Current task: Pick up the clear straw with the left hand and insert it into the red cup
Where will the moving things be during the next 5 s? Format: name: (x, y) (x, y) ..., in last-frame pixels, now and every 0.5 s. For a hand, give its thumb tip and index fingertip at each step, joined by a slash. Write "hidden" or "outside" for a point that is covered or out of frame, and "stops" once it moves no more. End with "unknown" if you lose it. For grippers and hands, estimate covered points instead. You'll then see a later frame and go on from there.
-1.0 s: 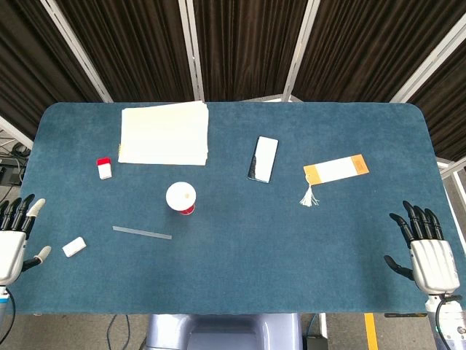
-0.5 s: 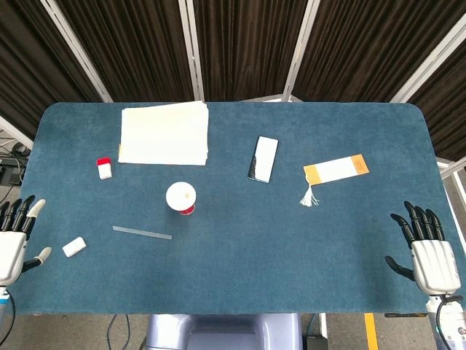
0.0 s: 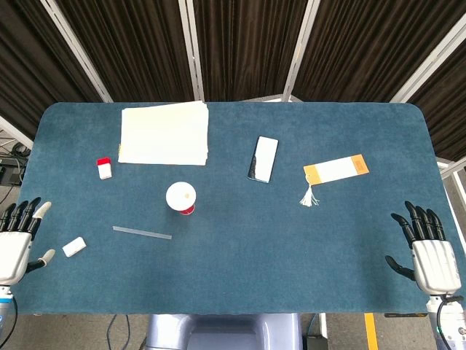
clear straw: (142, 233) (142, 233) (142, 233) (142, 233) (143, 233) (147, 227) (159, 207) (177, 192) (189, 188) stops
left hand: (54, 250)/(50, 203) (76, 244)/(79, 224) (119, 238)/(122, 226) (136, 236)/(139, 230) (144, 236)/(145, 230) (149, 230)/(150, 225) (162, 210)/(164, 205) (179, 193)/(180, 188) (190, 188)/(190, 182) stops

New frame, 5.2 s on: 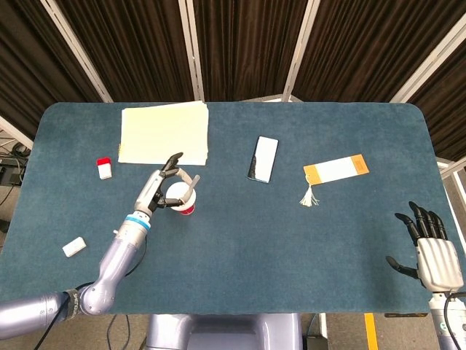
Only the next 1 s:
left hand: (191, 190)/(191, 184) (189, 193)/(191, 176) (183, 192)/(184, 168)

